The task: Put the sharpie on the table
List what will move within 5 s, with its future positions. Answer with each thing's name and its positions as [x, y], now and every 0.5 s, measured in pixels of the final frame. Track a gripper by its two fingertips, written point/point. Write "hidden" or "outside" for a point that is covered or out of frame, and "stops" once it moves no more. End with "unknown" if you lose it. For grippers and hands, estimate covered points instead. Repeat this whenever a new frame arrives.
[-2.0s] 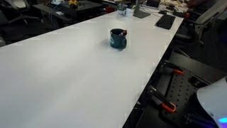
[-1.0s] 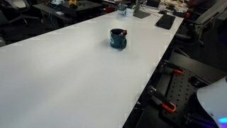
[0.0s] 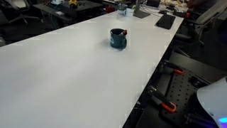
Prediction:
gripper: outside outside outside outside outside outside [124, 4]/[126, 4] [124, 8]/[127, 8] [126, 12]/[129, 13] [126, 14]/[129, 15] [123, 17]/[126, 18]

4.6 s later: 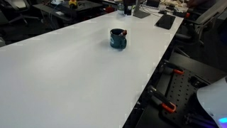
red-capped sharpie marker: [120, 36] [120, 36] [120, 36] [120, 36] [120, 36] [120, 36] [120, 36] [120, 36] [119, 37] [119, 37] [118, 32]
gripper: [126, 14]/[129, 15] [121, 18]/[125, 19] [118, 24]/[122, 25] [120, 27]/[124, 27] [122, 29]/[126, 29] [123, 29]/[127, 30] [123, 31]/[127, 31] [124, 32]/[127, 33] [125, 32]/[126, 32] [125, 32]/[126, 32] [123, 27]/[123, 28]

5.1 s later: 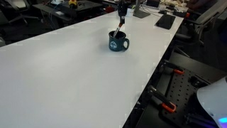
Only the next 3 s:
red-capped sharpie marker: [118, 30] [120, 25] [123, 19] [126, 17] [128, 25] [128, 33] [128, 37]
gripper: [122, 24]/[123, 24] [121, 9]/[122, 9] [125, 2]/[125, 2] [132, 5]/[132, 5] [133, 17]/[133, 17] [133, 27]/[133, 27] [131, 29]/[133, 30]

